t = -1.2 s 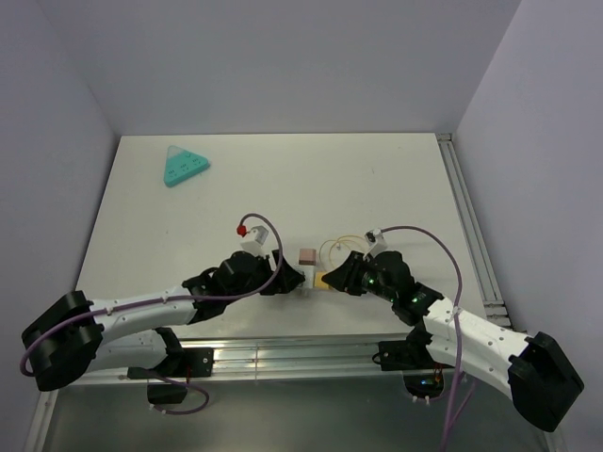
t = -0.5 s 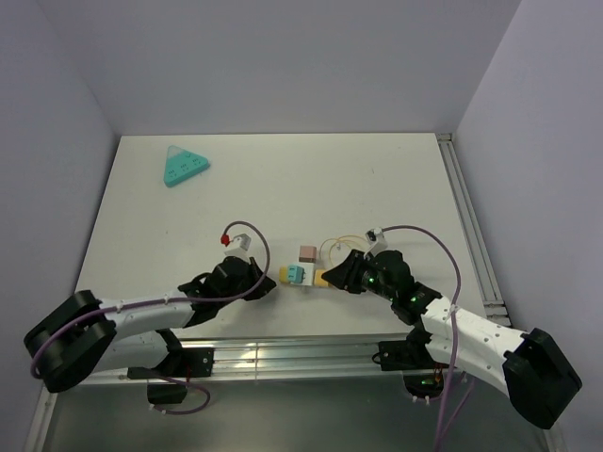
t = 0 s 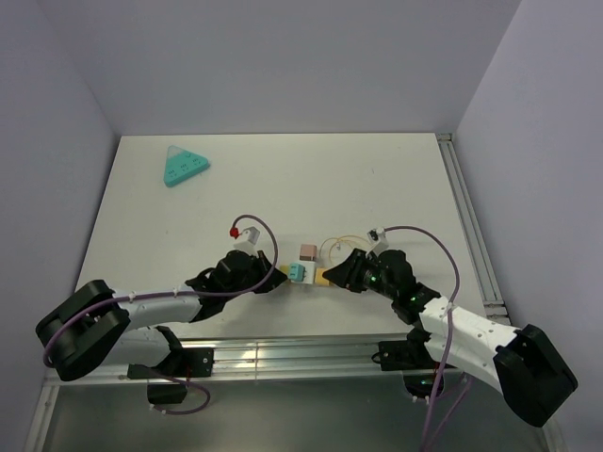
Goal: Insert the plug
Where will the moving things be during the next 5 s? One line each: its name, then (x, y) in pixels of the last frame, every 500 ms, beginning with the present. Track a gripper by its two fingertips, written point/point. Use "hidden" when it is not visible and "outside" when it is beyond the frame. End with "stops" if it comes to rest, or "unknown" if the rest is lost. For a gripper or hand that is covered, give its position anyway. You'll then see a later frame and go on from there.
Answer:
white cube socket with colored plugs: (301, 268) (301, 266) (301, 262) (300, 255) (299, 245) (298, 239) (296, 238) (294, 236) (294, 240) (294, 247) (291, 257)
yellow charger plug: (324, 277) (323, 274) (323, 270) (321, 265) (318, 257) (316, 252) (314, 249) (311, 246) (312, 251) (313, 257) (312, 262)
thin yellow coiled cable: (344, 254) (343, 254) (342, 253) (339, 252) (335, 251) (334, 249) (334, 248) (334, 246) (333, 246) (332, 246) (327, 245)
robot's left gripper: (286, 275)/(286, 275) (291, 268)/(291, 268) (290, 268)/(290, 268) (289, 259)/(289, 259) (289, 247)/(289, 247) (287, 239)/(287, 239) (288, 234)/(288, 234) (288, 229)/(288, 229) (287, 235)/(287, 235) (288, 241)/(288, 241) (277, 251)/(283, 250)
robot's right gripper: (325, 273)/(330, 274) (325, 270)/(330, 271) (323, 267)/(327, 269) (321, 260)/(324, 262) (318, 255)/(321, 256) (313, 247)/(317, 249) (310, 245)/(314, 249) (306, 241)/(311, 245) (307, 244)/(312, 248) (308, 251)/(314, 255) (305, 257)/(312, 259)

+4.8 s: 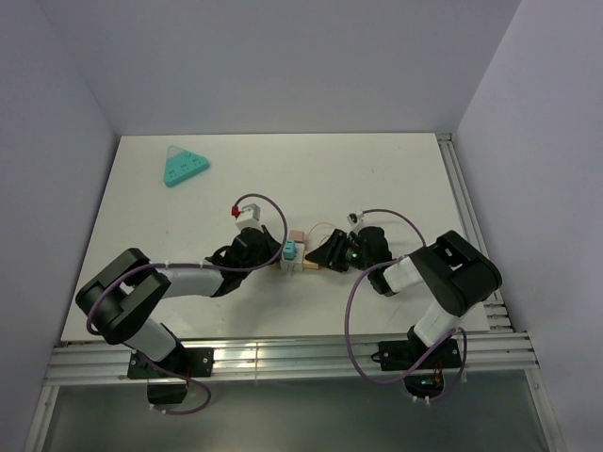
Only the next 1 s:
white cube socket with colored plugs: (291, 252) (292, 267) (292, 282)
thin yellow coiled cable: (330, 246) (322, 245) (314, 244)
robot's left gripper: (282, 248)/(284, 248) (272, 270)/(283, 269) (279, 277)/(296, 277)

